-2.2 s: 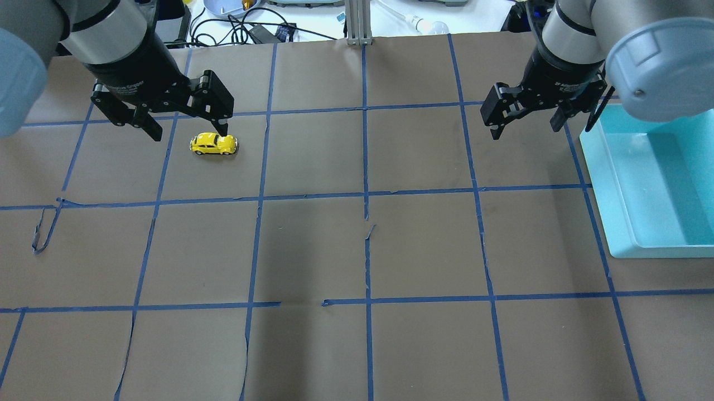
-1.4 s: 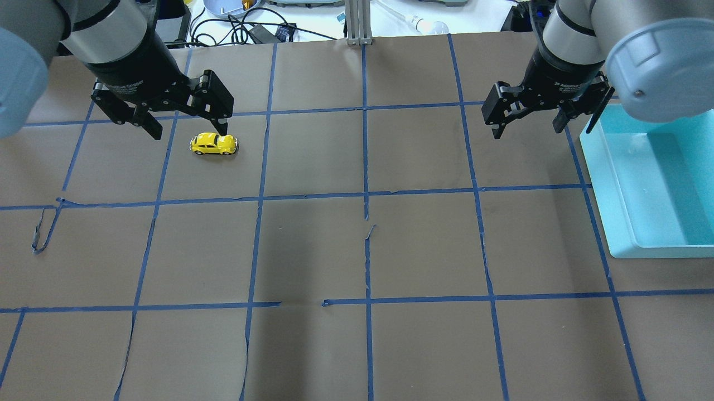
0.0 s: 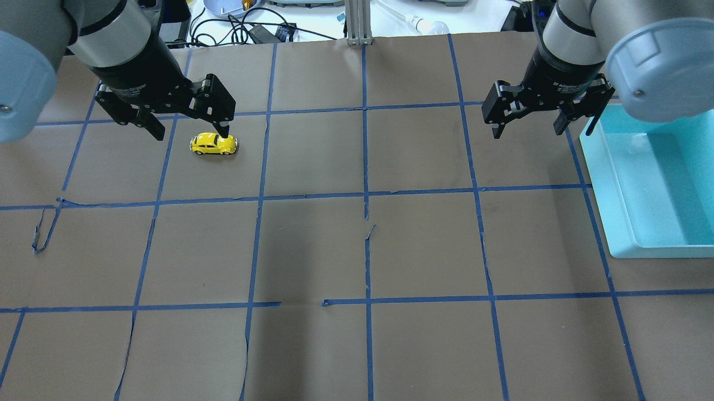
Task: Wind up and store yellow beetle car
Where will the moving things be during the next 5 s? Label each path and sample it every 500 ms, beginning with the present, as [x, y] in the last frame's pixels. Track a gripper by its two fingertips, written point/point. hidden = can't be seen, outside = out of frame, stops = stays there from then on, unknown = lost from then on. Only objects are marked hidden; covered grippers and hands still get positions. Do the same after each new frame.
robot's left gripper: [168, 135]/[223, 130] [168, 135]/[223, 130] [168, 135]/[223, 130] [168, 135]/[223, 130] [169, 116]/[222, 115] [181, 102]/[219, 118] [179, 111]/[195, 137] [196, 117]/[194, 146] [210, 127]/[203, 155] [215, 129]/[208, 156] [216, 132]/[210, 155]
robot's right gripper: [498, 133]/[555, 130] [498, 133]/[554, 130] [498, 133]/[555, 130] [499, 133]/[556, 130] [499, 134]/[556, 131] [495, 130]/[552, 127] [484, 126]/[541, 128] stops

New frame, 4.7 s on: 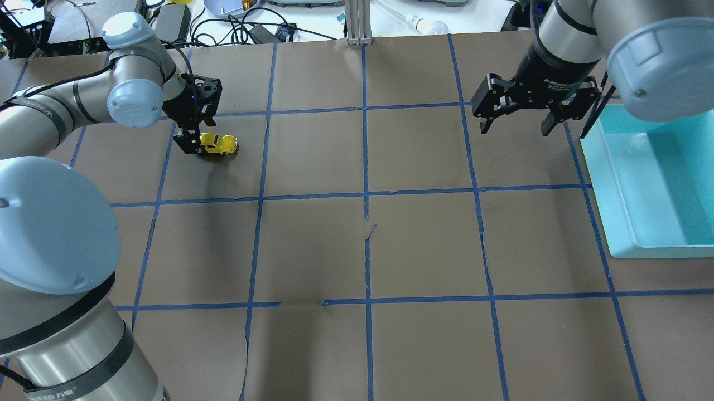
yellow toy beetle car: [214, 144] [214, 144] [214, 144] [214, 144] [212, 145] [210, 145] [206, 145] [200, 146] [190, 146] [185, 146] [180, 146]
robot's left gripper: [216, 130]/[209, 156] [216, 138]/[213, 152] [216, 139]/[213, 152] [216, 139]/[213, 152] [215, 139]/[212, 152] [212, 140]/[208, 152] [208, 139]/[205, 152] [200, 141]/[197, 154] [193, 141]/[189, 154] [187, 141]/[183, 154] [181, 142]/[177, 155]

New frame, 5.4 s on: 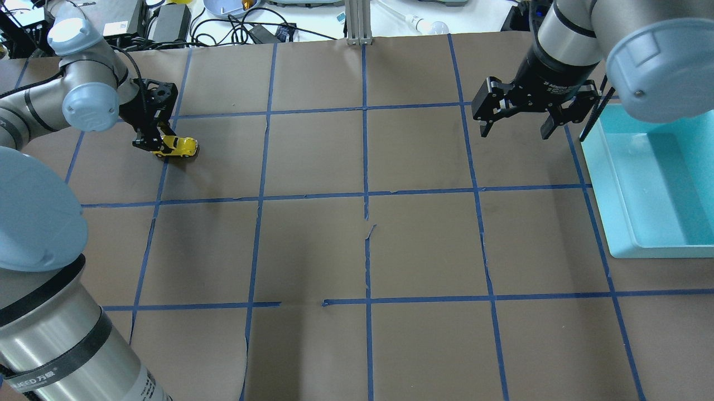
yellow toy beetle car: [175, 147] [171, 147] [170, 147] [190, 148] [230, 150] [271, 151] [386, 157] [450, 159] [461, 159] stops
robot's left gripper: [178, 142]/[174, 155] [174, 143]/[170, 155] [173, 143]/[169, 156] [173, 142]/[169, 156] [171, 131]/[162, 159] [170, 130]/[162, 159] [170, 129]/[165, 157] [175, 114]/[183, 140] [185, 100]/[216, 121] [175, 112]/[221, 124] [168, 124]/[219, 132]
robot's right gripper: [485, 132]/[541, 134] [486, 132]/[542, 134] [485, 132]/[541, 134] [485, 132]/[541, 134] [486, 132]/[541, 134] [488, 135]/[544, 136] [488, 136]/[544, 137] [490, 136]/[546, 138] [515, 134]/[572, 134] [526, 132]/[578, 118] [487, 132]/[516, 103]

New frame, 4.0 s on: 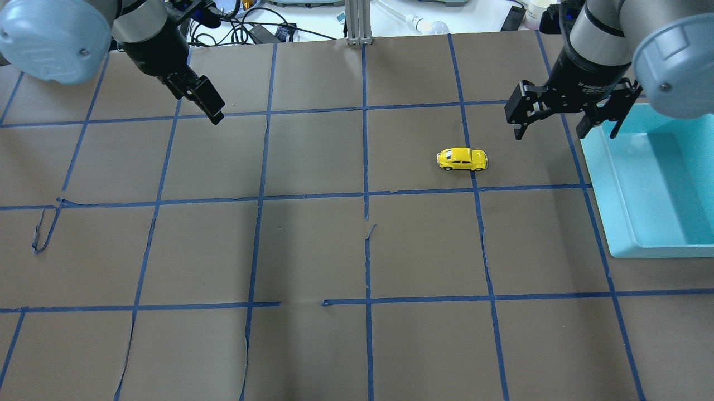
yellow toy beetle car: [462, 159] [462, 159] [462, 159] [462, 159] [462, 159] [462, 159] [461, 163] [481, 130] [557, 105] [633, 117] [660, 144]
robot's left gripper: [185, 101]/[217, 120] [174, 113]/[220, 124] [168, 124]/[218, 132] [165, 123]/[217, 129] [164, 123]/[216, 128] [164, 123]/[215, 128] [164, 123]/[216, 128] [164, 123]/[216, 127] [163, 122]/[215, 127] [161, 121]/[213, 126] [160, 117]/[213, 122]
robot's right gripper: [518, 134]/[575, 133] [525, 132]/[576, 116] [486, 133]/[513, 103] [475, 148]/[483, 114] [463, 158]/[467, 126] [460, 175]/[464, 145] [460, 174]/[462, 152] [478, 139]/[479, 122] [550, 113]/[554, 94] [633, 123]/[633, 104] [660, 151]/[658, 132]

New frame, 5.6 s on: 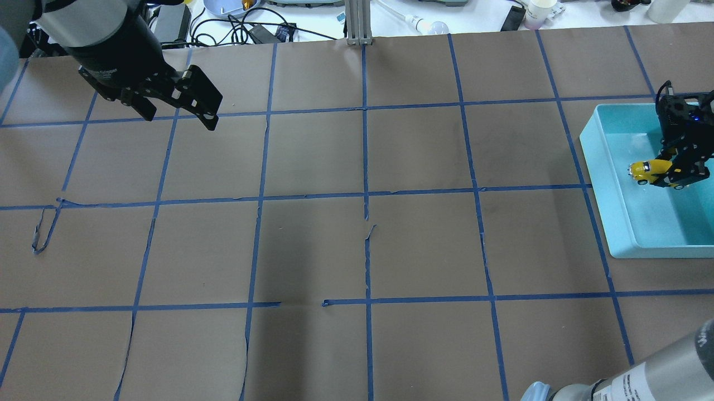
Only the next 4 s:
yellow toy beetle car: [658, 173] [656, 178] [652, 182] [647, 187] stops
robot's right gripper: [661, 180]/[658, 163] [659, 186]/[656, 169] [665, 188]/[663, 156] [694, 165]/[712, 132] [660, 148]/[709, 137] [593, 132]/[647, 126] [533, 129]/[588, 127] [512, 128]/[569, 124] [499, 132]/[557, 131]

